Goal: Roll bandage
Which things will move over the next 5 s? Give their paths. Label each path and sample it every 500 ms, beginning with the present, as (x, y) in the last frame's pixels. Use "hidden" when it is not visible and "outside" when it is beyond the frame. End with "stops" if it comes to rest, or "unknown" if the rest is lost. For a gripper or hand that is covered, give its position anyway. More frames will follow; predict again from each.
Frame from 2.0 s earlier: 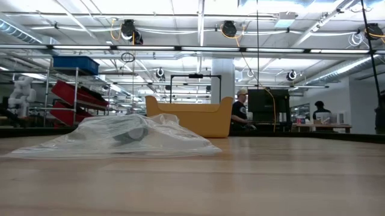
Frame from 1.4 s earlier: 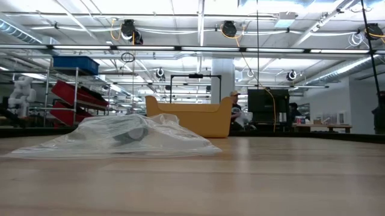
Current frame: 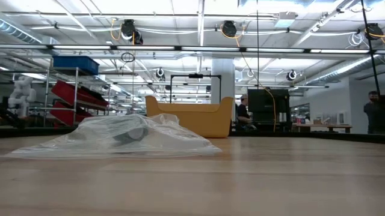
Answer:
red bandage: hidden hidden hidden hidden hidden hidden hidden (288, 3) (277, 6) (266, 9) (258, 10)

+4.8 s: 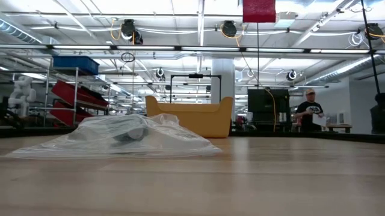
red bandage: (259, 11) (256, 8) (251, 7) (246, 5) (245, 4) (244, 6) (245, 5) (245, 5) (245, 5) (245, 4) (250, 4)

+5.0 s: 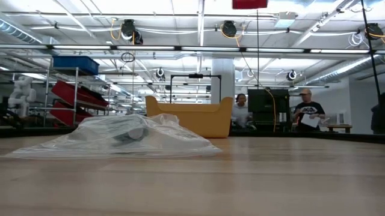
red bandage: (250, 4) (247, 7) (249, 5) (250, 5) (249, 7) (249, 6) (251, 6) (248, 6) (239, 3) hidden hidden

